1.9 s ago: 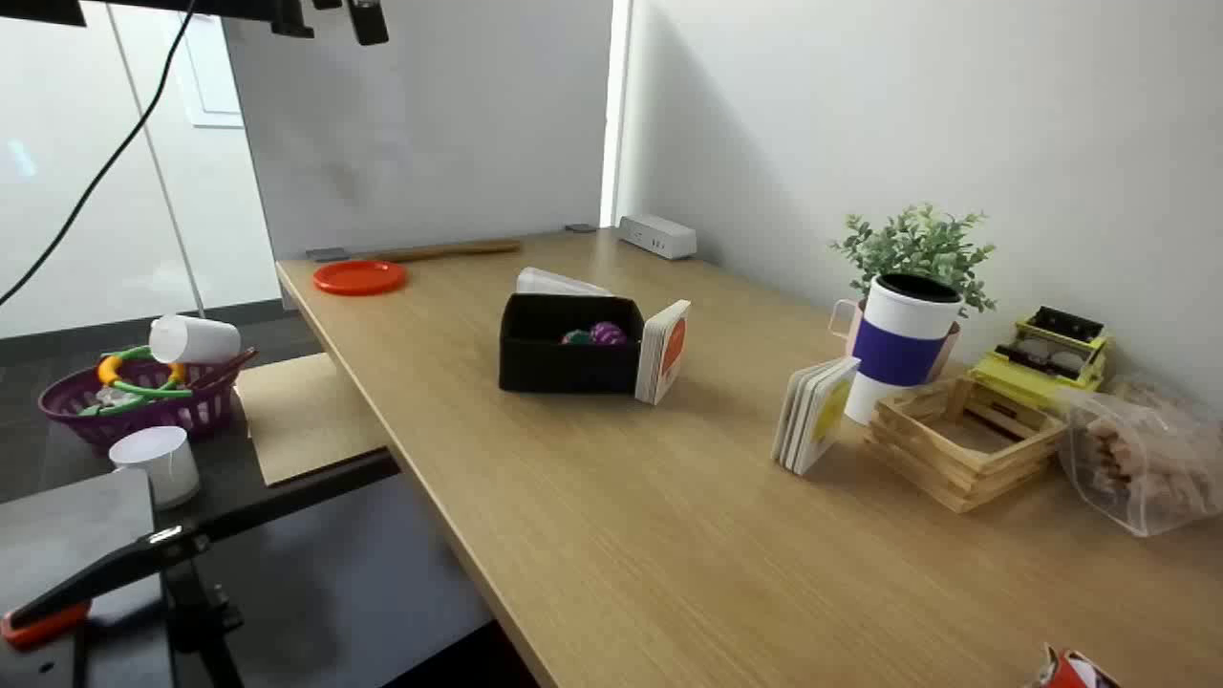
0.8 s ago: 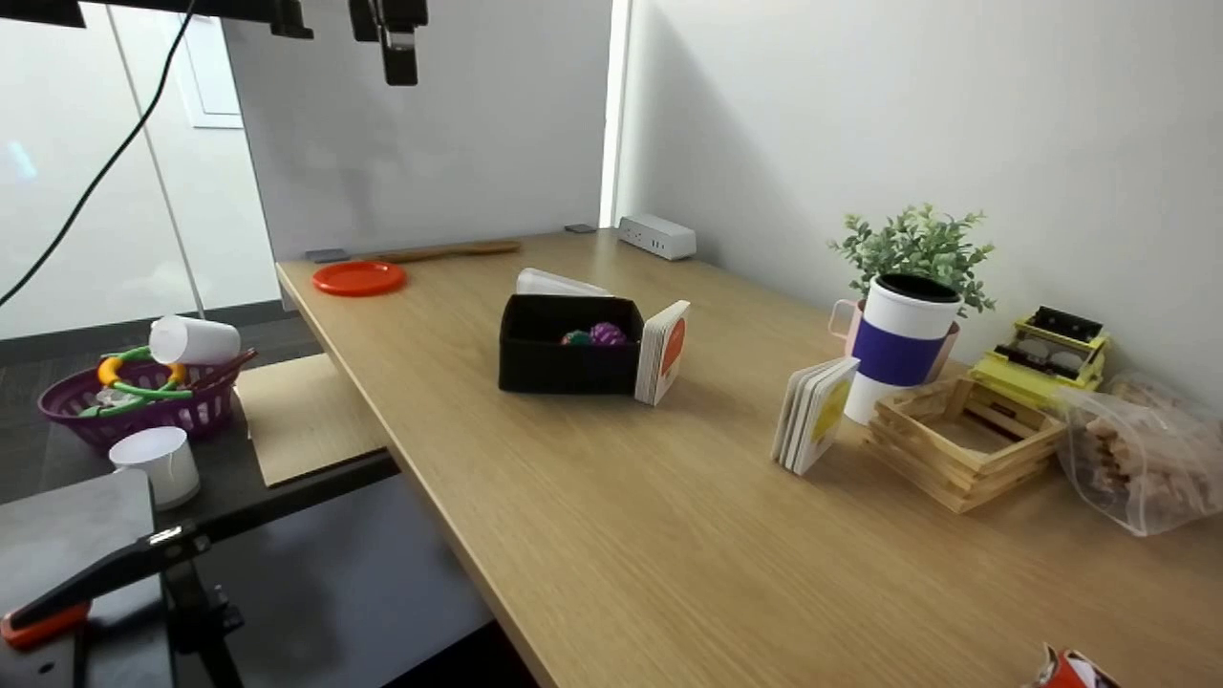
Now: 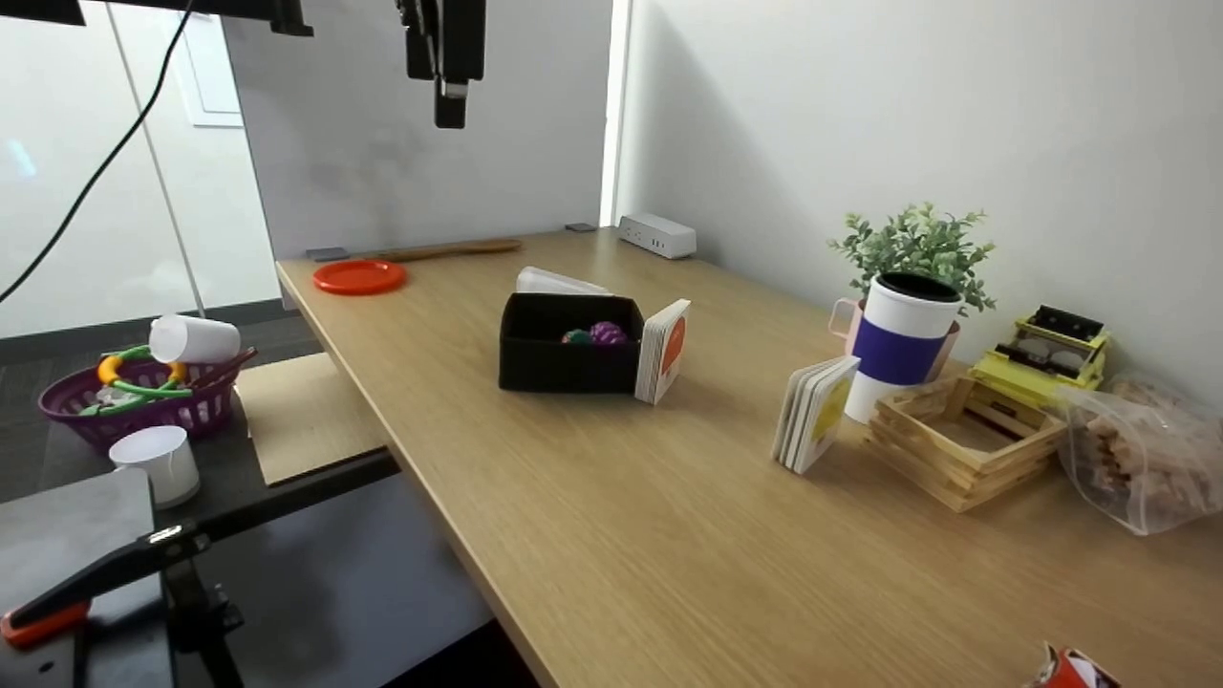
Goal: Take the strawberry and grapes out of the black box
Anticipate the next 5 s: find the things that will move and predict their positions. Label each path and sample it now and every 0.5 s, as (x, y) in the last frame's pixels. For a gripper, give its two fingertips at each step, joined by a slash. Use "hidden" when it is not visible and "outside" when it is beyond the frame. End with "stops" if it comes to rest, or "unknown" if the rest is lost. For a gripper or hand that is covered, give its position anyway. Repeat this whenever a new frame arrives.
gripper: (455, 125)/(425, 80) (514, 155)/(472, 107) (550, 179)/(507, 132) (568, 216)/(526, 169) (567, 217)/(525, 170) (578, 231)/(545, 190) (598, 271)/(569, 238) (609, 299)/(582, 268) (616, 314)/(589, 284) (604, 339)/(579, 310) (595, 351)/(572, 323)

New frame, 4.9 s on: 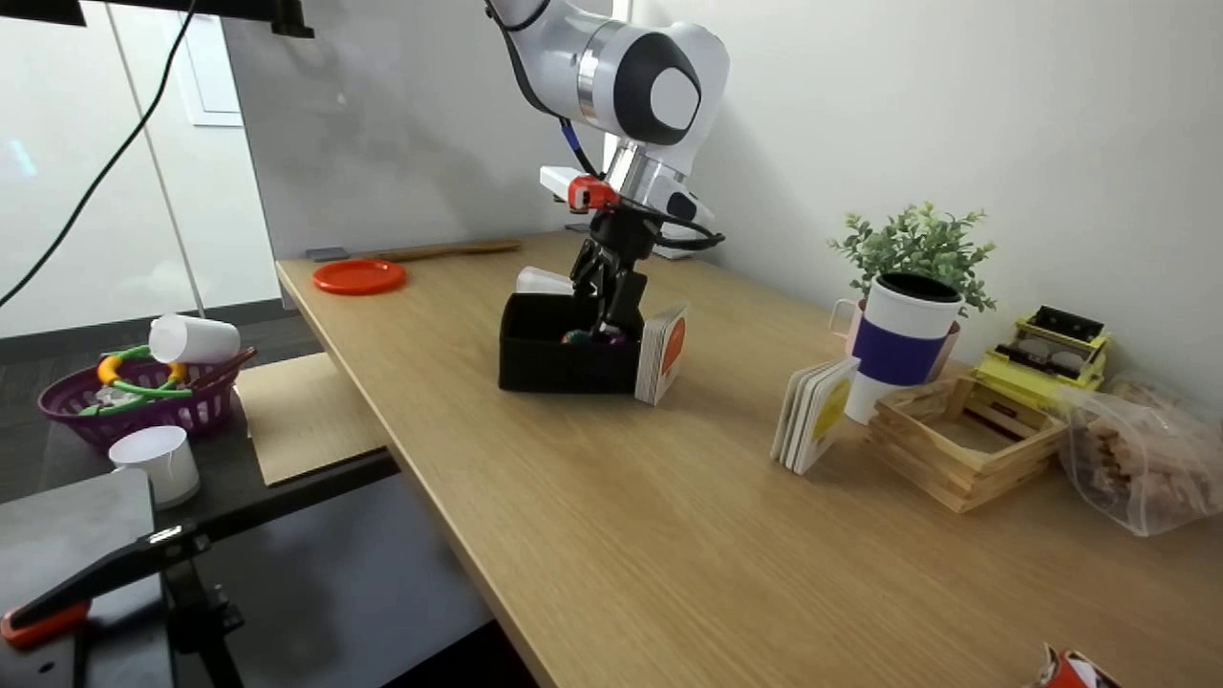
red toy strawberry: (575, 344) (575, 344) (575, 344) (572, 339) (572, 332) (573, 326) (575, 306) (577, 284) (568, 269) (544, 276) (512, 294)
gripper: (596, 350)/(573, 322) (584, 358)/(565, 331) (580, 356)/(565, 333) (578, 349)/(570, 337) (577, 347)/(570, 336) (578, 337)/(570, 326) (582, 309)/(573, 302) (585, 283)/(575, 280) (576, 266)/(566, 265) (552, 275)/(539, 274) (526, 293)/(509, 290)

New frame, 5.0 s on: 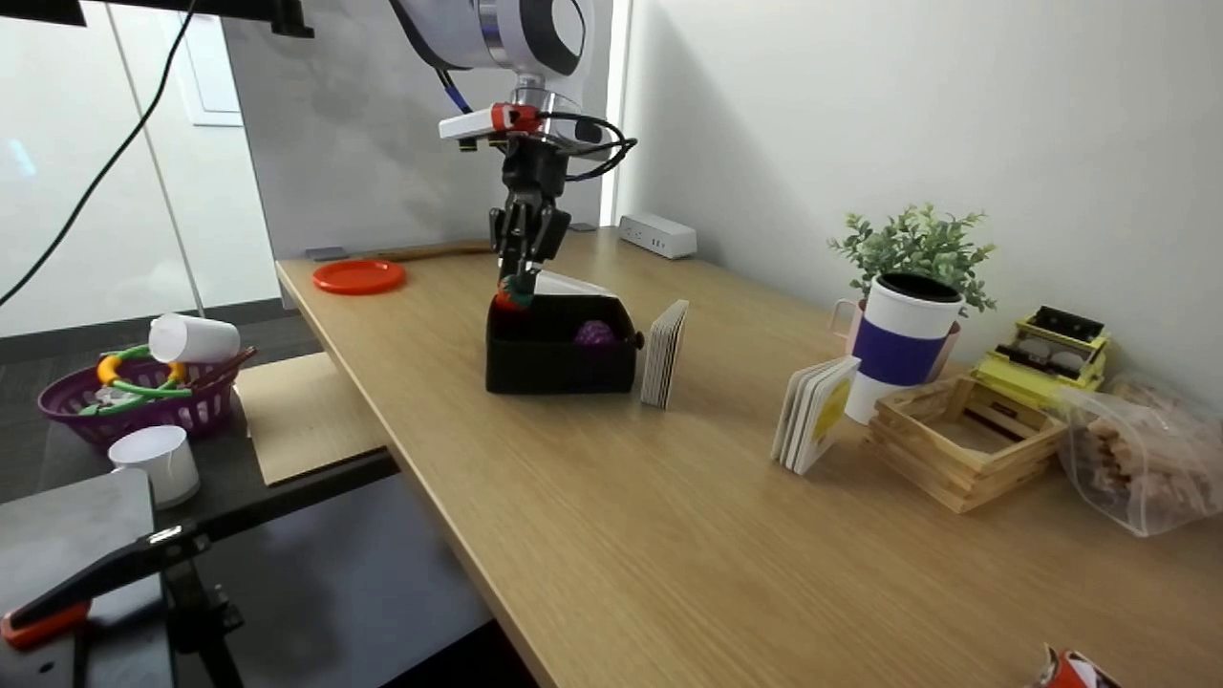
red toy strawberry: (512, 294) (512, 282) (510, 273) (505, 266) (513, 251) (540, 255) (538, 262) (514, 272) (493, 279) (490, 273) (492, 268)
gripper: (526, 293)/(509, 290) (524, 280)/(507, 278) (522, 269)/(505, 268) (517, 263)/(500, 262) (521, 251)/(503, 246) (554, 259)/(538, 247) (559, 268)/(545, 251) (525, 281)/(511, 263) (506, 288)/(491, 271) (506, 282)/(489, 266) (504, 266)/(487, 252)

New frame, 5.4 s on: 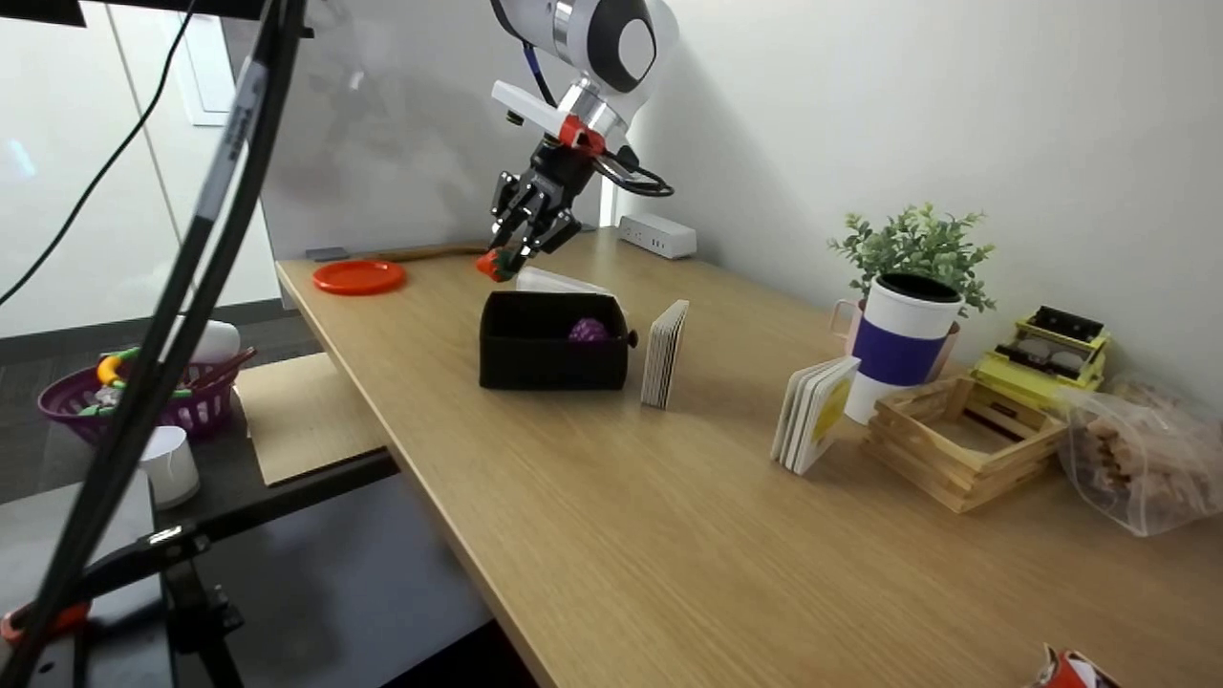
red toy strawberry: (495, 264) (490, 269) (484, 274) (488, 265) (494, 254) (501, 250) hidden (493, 292) (490, 294) (512, 297) (516, 298)
gripper: (512, 271)/(494, 257) (510, 278)/(493, 264) (500, 282)/(482, 268) (500, 281)/(483, 267) (510, 258)/(493, 245) (516, 258)/(499, 245) (525, 278)/(492, 252) (548, 286)/(510, 258) (599, 298)/(562, 281) (627, 302)/(597, 291) (602, 283)/(580, 277)

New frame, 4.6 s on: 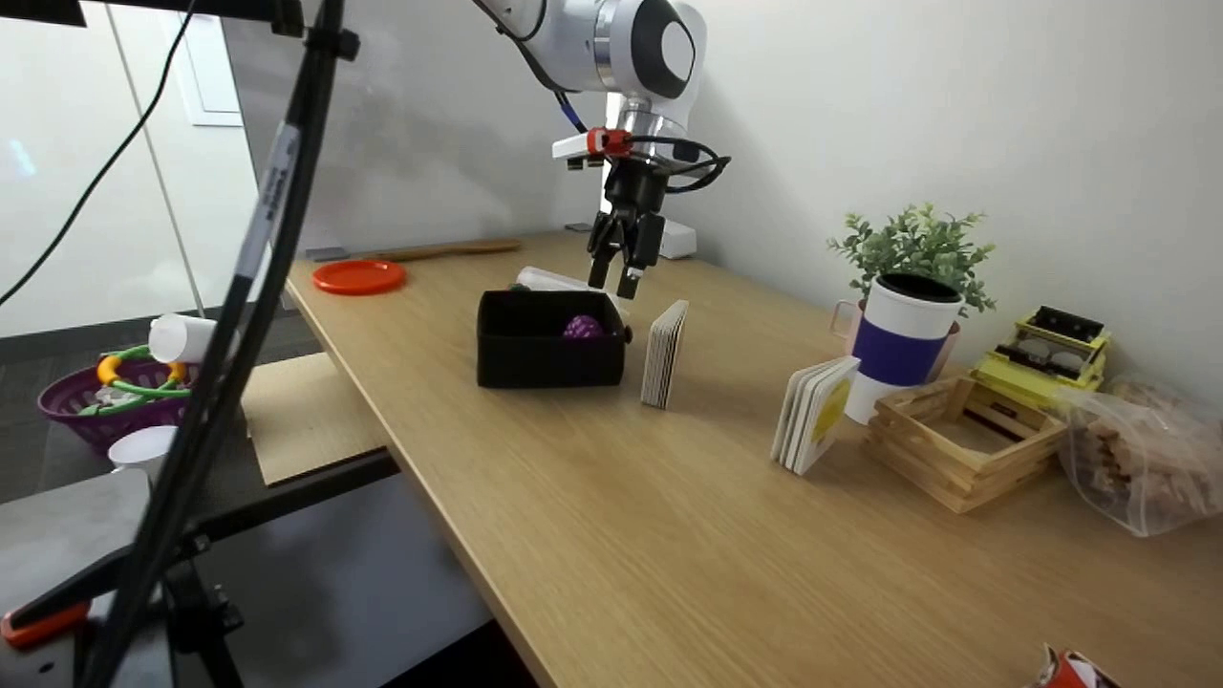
gripper: (625, 299)/(596, 289) (593, 282)/(574, 277) (563, 305)/(532, 301) (584, 341)/(530, 342) (580, 338)/(534, 343) (586, 316)/(539, 325) (582, 292)/(522, 295) (604, 299)/(537, 293) (593, 337)/(528, 315) stops

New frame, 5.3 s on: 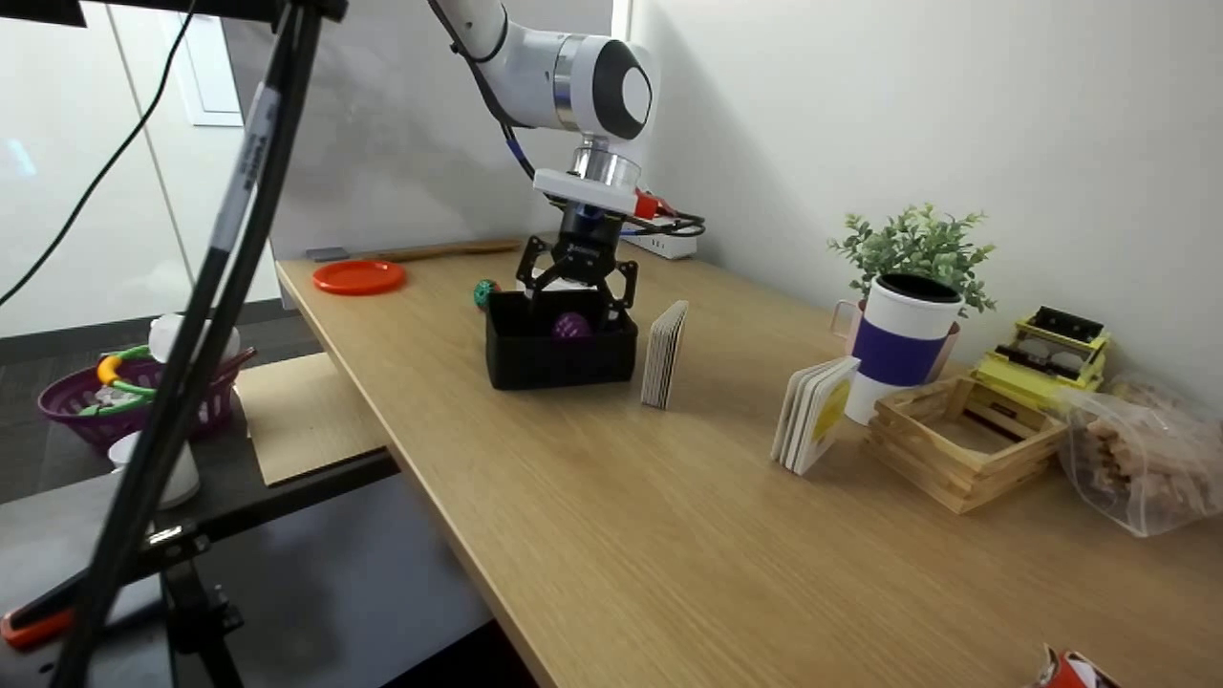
purple toy grapes: (571, 331) (573, 333) (575, 334) (572, 301) (568, 268) (566, 262) (548, 268) (528, 264) (517, 271) (516, 291) (524, 300)
gripper: (598, 337)/(535, 321) (595, 338)/(555, 329) (595, 337)/(557, 329) (588, 311)/(553, 305) (588, 263)/(554, 262) (585, 257)/(552, 256) (565, 269)/(532, 256) (546, 264)/(515, 246) (535, 279)/(505, 258) (532, 298)/(503, 275) (545, 300)/(497, 262)

